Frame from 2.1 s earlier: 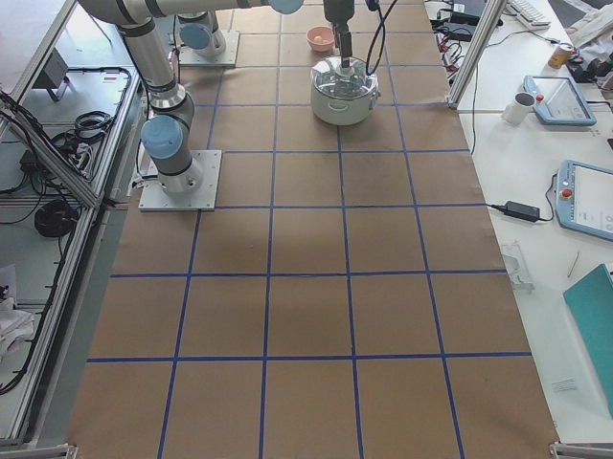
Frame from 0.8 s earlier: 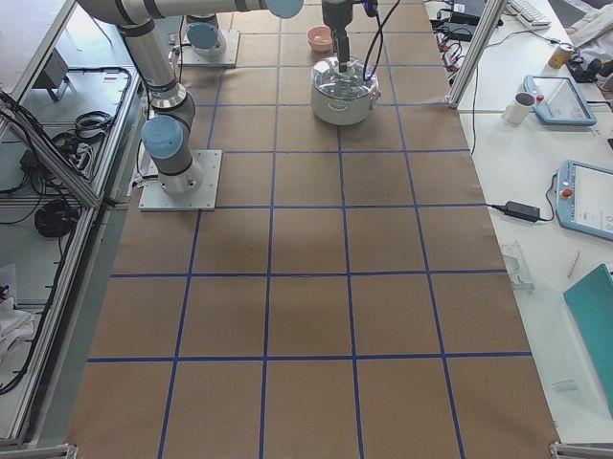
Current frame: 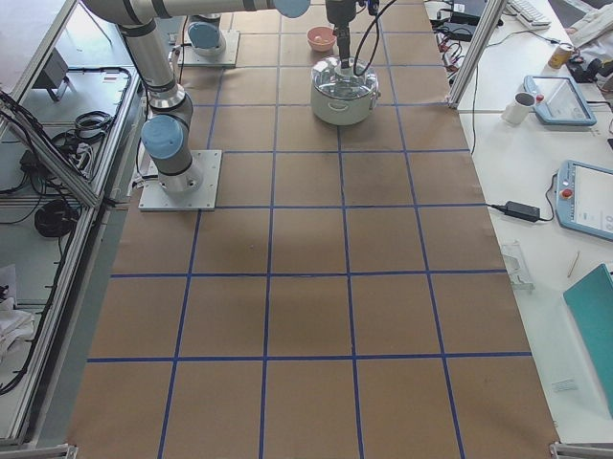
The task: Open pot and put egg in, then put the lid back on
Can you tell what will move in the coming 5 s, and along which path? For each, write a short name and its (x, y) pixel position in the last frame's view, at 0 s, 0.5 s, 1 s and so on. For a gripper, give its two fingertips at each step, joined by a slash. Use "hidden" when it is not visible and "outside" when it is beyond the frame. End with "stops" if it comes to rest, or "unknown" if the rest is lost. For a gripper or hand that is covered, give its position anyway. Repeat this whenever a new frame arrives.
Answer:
glass pot lid: (344, 77) (344, 77) (344, 77) (344, 77) (344, 77) (346, 78) (352, 86) (358, 93) (363, 106) (367, 120) (368, 124)
robot's left gripper: (332, 24)/(335, 35) (321, 28)/(324, 39) (317, 31)/(320, 41) (316, 35)/(319, 46) (316, 39)/(318, 48) (316, 40)/(318, 48) (320, 30)/(323, 38) (331, 20)/(333, 28) (340, 33)/(343, 41) (343, 65)/(344, 74) (341, 83)/(342, 93)
robot's right gripper: (345, 51)/(346, 69) (353, 45)/(352, 62) (353, 48)/(349, 64) (348, 56)/(345, 71) (347, 62)/(345, 74) (347, 62)/(346, 70) (352, 56)/(351, 65) (360, 73)/(361, 82) (368, 95)/(371, 105) (370, 104)/(373, 114) (370, 109)/(374, 120)

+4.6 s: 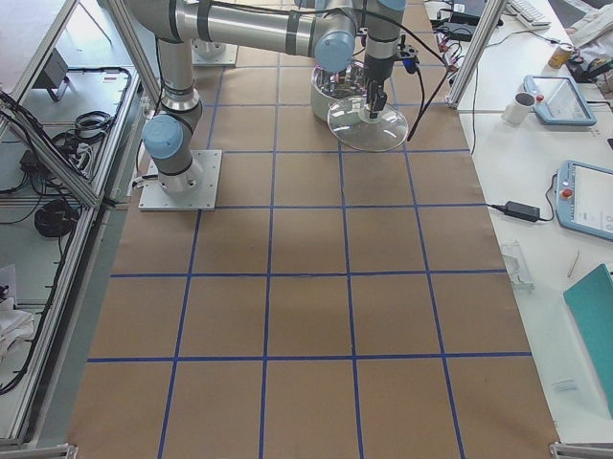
glass pot lid: (368, 124) (368, 124) (368, 123) (368, 120) (367, 112) (359, 94) (351, 75) (347, 71) (345, 72) stops
robot's left gripper: (342, 73)/(343, 82) (341, 85)/(342, 94) (342, 81)/(343, 93) (340, 65)/(342, 78) (326, 25)/(328, 37) outside outside stops
robot's right gripper: (370, 107)/(374, 117) (370, 109)/(374, 119) (370, 108)/(374, 118) (371, 104)/(374, 115) (372, 97)/(374, 108) (365, 75)/(365, 85) (354, 57)/(353, 66) (348, 54)/(346, 62) (348, 59)/(345, 67) stops

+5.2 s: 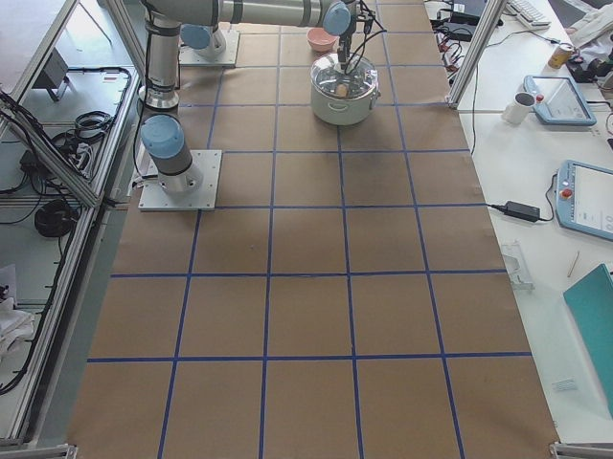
robot's right gripper: (347, 62)/(344, 70) (347, 63)/(344, 71) (347, 62)/(344, 71) (352, 58)/(349, 70) (354, 60)/(354, 75) (335, 50)/(341, 67) (331, 48)/(336, 65) (329, 53)/(334, 70) stops

